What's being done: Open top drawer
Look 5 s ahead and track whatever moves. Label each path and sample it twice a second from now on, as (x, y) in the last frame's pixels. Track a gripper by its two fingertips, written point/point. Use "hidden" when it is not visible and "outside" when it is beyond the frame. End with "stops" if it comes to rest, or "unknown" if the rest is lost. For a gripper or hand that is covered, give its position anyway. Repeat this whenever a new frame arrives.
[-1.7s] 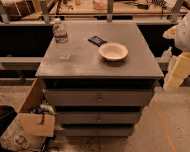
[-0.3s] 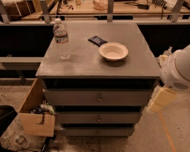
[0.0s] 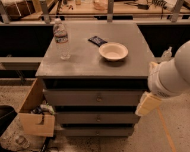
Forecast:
robot gripper: (151, 64)/(139, 114) (144, 70)/(129, 115) (139, 78)/(122, 120) (134, 85)/(117, 125) (131, 86)/(117, 126) (131, 84)/(120, 122) (130, 81)/(125, 118) (130, 82)/(126, 117) (133, 83)/(130, 116) (133, 84)/(132, 114) (133, 87)/(132, 108)

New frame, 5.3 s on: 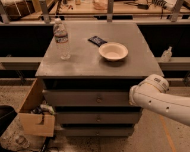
gray top drawer: (99, 95) (99, 95) (99, 95) (99, 99) (99, 101) (99, 103) stops
robot gripper: (133, 91)/(132, 102) (133, 92)/(132, 102) (133, 92)/(132, 102) (134, 96)/(133, 107) (134, 98)/(134, 109) (135, 100)/(134, 111) (135, 102)/(134, 112) (136, 102)/(135, 113) (136, 101)/(135, 111) (138, 98)/(137, 107) (141, 93)/(141, 101)

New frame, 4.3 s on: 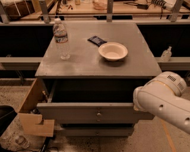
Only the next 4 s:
gray top drawer: (99, 104) (99, 104) (99, 103) (99, 103) (99, 103) (99, 103) (99, 103) (99, 105) (99, 108)
robot gripper: (137, 99)/(136, 109) (140, 95)/(140, 103) (144, 90)/(144, 97) (145, 89)/(146, 94) (143, 93)/(144, 98) (139, 93)/(140, 98) (134, 93)/(135, 98) (136, 97)/(137, 102) (138, 102)/(139, 107)

